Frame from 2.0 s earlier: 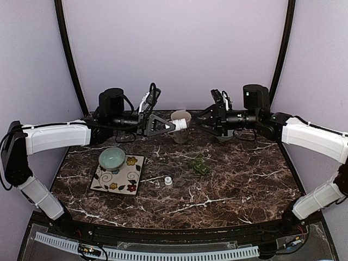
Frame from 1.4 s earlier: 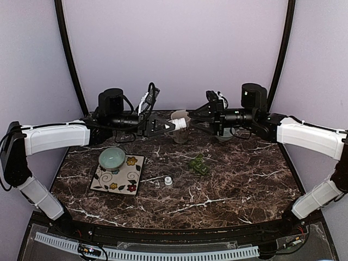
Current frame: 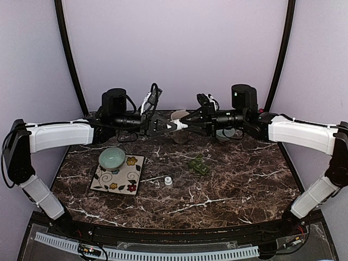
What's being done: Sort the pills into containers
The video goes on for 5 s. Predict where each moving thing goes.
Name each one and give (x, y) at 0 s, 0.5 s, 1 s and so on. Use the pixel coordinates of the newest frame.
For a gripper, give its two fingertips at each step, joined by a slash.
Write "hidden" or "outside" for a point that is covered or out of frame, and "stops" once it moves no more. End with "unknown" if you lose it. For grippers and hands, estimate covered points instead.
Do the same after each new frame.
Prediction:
white pill bottle: (175, 126) (177, 126) (180, 125) (179, 123) (178, 121) (176, 124) (175, 128) (175, 133) (176, 141) (178, 147) (180, 150)
white bottle cap: (184, 124) (187, 124) (189, 123) (191, 125) (192, 129) (201, 142) (213, 159) (218, 163) stops
robot's left gripper: (175, 127)/(175, 128) (178, 128)/(177, 127) (180, 128)/(178, 125) (180, 126)/(177, 122) (180, 125)/(176, 122) (178, 124)/(174, 122) (175, 132)/(172, 130) (175, 135)/(173, 133) (176, 143)/(174, 141) (177, 150)/(176, 148) (179, 151)/(179, 149)
robot's right gripper: (182, 122)/(183, 127) (184, 126)/(185, 126) (189, 126)/(189, 123) (189, 124)/(189, 120) (189, 123)/(189, 118) (190, 126)/(191, 121) (199, 138)/(203, 134) (209, 137)/(216, 135) (219, 148)/(227, 146) (223, 152)/(231, 151) (225, 153)/(233, 152)

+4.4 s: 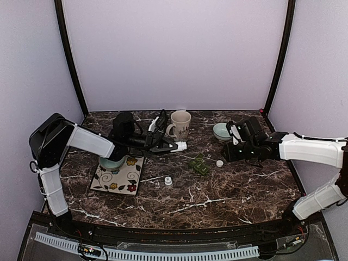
white pill bottle: (178, 147) (180, 149) (182, 152) (184, 154) (185, 155) (187, 158) (187, 159) (188, 160) stops
robot's left gripper: (177, 149)/(176, 147) (179, 151)/(179, 150) (180, 152)/(181, 150) (182, 156)/(184, 154) (184, 158)/(186, 156) (185, 160)/(187, 158) (185, 161)/(188, 160) (185, 162)/(188, 161) stops

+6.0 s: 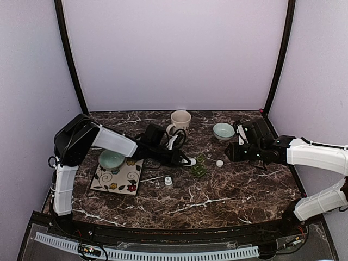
robot's right gripper: (226, 151)/(234, 150) (225, 151)/(233, 151) (225, 151)/(233, 151) (225, 152)/(233, 151) (225, 153)/(233, 152) (224, 153)/(232, 152) (224, 153)/(232, 153) (224, 153)/(232, 153) (223, 153)/(231, 152) (216, 152)/(224, 151) (204, 151)/(210, 151)

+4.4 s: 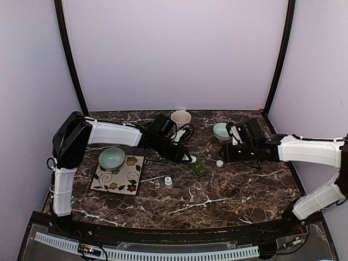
white pill bottle: (189, 159) (189, 159) (189, 159) (188, 160) (188, 160) (188, 160) (189, 157) (187, 161) (185, 160) (186, 156) (187, 150)
robot's left gripper: (186, 160)/(191, 161) (185, 160)/(190, 161) (185, 160)/(190, 161) (185, 161)/(190, 162) (185, 161)/(190, 162) (184, 160)/(189, 162) (185, 159)/(191, 160) (183, 163)/(188, 164) (182, 160)/(187, 161) (181, 159)/(185, 159) (184, 152)/(186, 152)
robot's right gripper: (220, 153)/(228, 152) (208, 149)/(214, 149) (195, 154)/(201, 153) (191, 157)/(198, 156) (193, 150)/(200, 149) (192, 157)/(199, 156) (193, 153)/(200, 152) (200, 149)/(207, 147) (206, 149)/(213, 148) (210, 151)/(218, 150) (216, 156)/(223, 155)

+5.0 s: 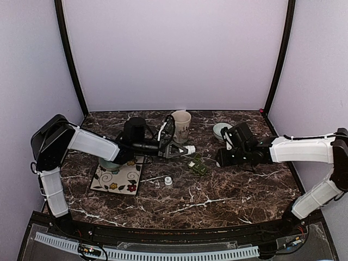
white pill bottle: (187, 150) (186, 141) (185, 130) (184, 121) (183, 111) (182, 107) (182, 114) (179, 119) (176, 121) stops
white bottle cap: (220, 163) hidden hidden hidden hidden hidden hidden hidden (207, 168) (203, 179) (200, 188)
robot's left gripper: (184, 152)/(186, 152) (186, 144)/(186, 143) (185, 134)/(183, 132) (183, 118)/(178, 115) (184, 111)/(178, 107) (184, 111)/(178, 107) (183, 118)/(178, 114) (182, 127)/(177, 123) (177, 126)/(172, 122) (176, 124)/(170, 121) (175, 124)/(169, 121)
robot's right gripper: (216, 157)/(224, 156) (216, 161)/(226, 160) (216, 166)/(227, 164) (215, 167)/(226, 165) (215, 165)/(225, 163) (216, 163)/(221, 162) (216, 163)/(221, 161) (212, 163)/(216, 161) (204, 169)/(208, 166) (199, 182)/(203, 177) (197, 192)/(201, 187)

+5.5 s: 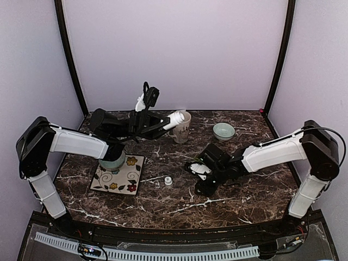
white pill bottle: (173, 121) (175, 122) (176, 122) (176, 124) (175, 124) (173, 129) (172, 140) (170, 146) (168, 148) (166, 148) (164, 148)
robot's left gripper: (175, 124)/(169, 121) (175, 125)/(170, 122) (177, 126)/(172, 123) (177, 127)/(172, 124) (176, 127)/(171, 124) (176, 128)/(171, 125) (175, 145)/(171, 142) (170, 149)/(166, 147) (169, 150)/(166, 148) (165, 149)/(161, 147) (163, 149)/(159, 148)
robot's right gripper: (196, 193)/(201, 185) (202, 193)/(209, 186) (197, 196)/(205, 189) (192, 191)/(201, 186) (195, 189)/(200, 186) (202, 187)/(207, 183) (203, 171)/(207, 167) (205, 189)/(208, 185) (199, 190)/(203, 186) (202, 194)/(205, 190) (204, 197)/(207, 193)

